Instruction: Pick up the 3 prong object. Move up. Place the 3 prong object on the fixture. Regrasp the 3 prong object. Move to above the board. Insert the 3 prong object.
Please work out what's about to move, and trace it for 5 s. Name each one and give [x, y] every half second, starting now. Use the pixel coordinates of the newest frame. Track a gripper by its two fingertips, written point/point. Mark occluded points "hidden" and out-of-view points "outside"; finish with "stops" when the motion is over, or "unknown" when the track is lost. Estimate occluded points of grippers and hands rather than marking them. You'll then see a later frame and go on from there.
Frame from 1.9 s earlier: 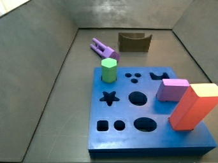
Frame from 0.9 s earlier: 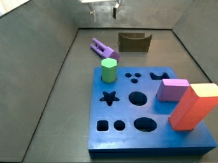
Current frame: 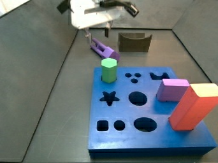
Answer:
purple three-prong object: [106, 51] [106, 51] [104, 50] [104, 49] [104, 47] [104, 41] [105, 30] [106, 13] [109, 5] [114, 4] [123, 4]
gripper: [107, 38]/[92, 44] [104, 48]/[88, 52] [100, 49]/[92, 51] [98, 48]/[90, 50] [99, 48]/[92, 50] [99, 38]/[92, 40] [99, 28]/[91, 30] [99, 13]/[90, 15] [102, 3]/[92, 5] [115, 3]/[104, 3] [127, 3]/[116, 3]

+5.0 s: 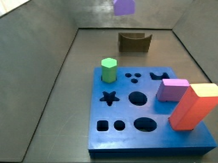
purple three-prong object: [123, 4] [133, 3] [139, 0] [142, 0] [140, 10] [138, 25] [138, 34] stops
gripper: [127, 3]/[116, 3] [135, 4]/[124, 4] [140, 2]/[130, 2] [141, 2]/[132, 2] [139, 20]/[130, 20] [138, 37]/[129, 37] [142, 42]/[126, 41] [146, 32]/[126, 32] [149, 17]/[128, 17] [157, 4]/[132, 2] outside

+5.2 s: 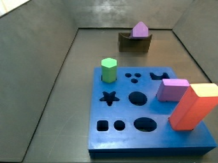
purple three-prong object: [138, 34] [138, 34] [138, 34] [138, 34] [138, 34] [138, 34] [138, 34] [138, 34] [138, 31] [140, 19] [142, 2]
gripper: outside outside outside outside outside outside [151, 15]/[128, 15] [149, 30]/[127, 31] [142, 39]/[132, 39] [145, 26]/[135, 25] [148, 8]/[137, 6]

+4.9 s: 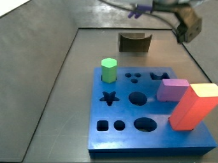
purple three-prong object: [141, 3] [144, 0] hidden hidden [108, 0] [108, 0] [111, 0] [117, 0] [124, 2] [131, 14] [136, 27]
gripper: [148, 12]/[136, 11] outside outside outside outside outside outside outside outside [138, 2]/outside [141, 22]/[129, 17]

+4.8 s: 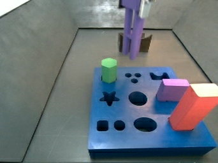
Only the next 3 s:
purple three-prong object: [134, 22] [138, 34] [138, 46] [138, 49] [137, 49] [136, 49] [135, 52]
gripper: [140, 15]/[127, 10] [142, 34]/[131, 27] [139, 47]/[131, 40] [138, 50]/[131, 42] [139, 50]/[130, 42] [139, 50]/[129, 43] [137, 53]/[128, 45]

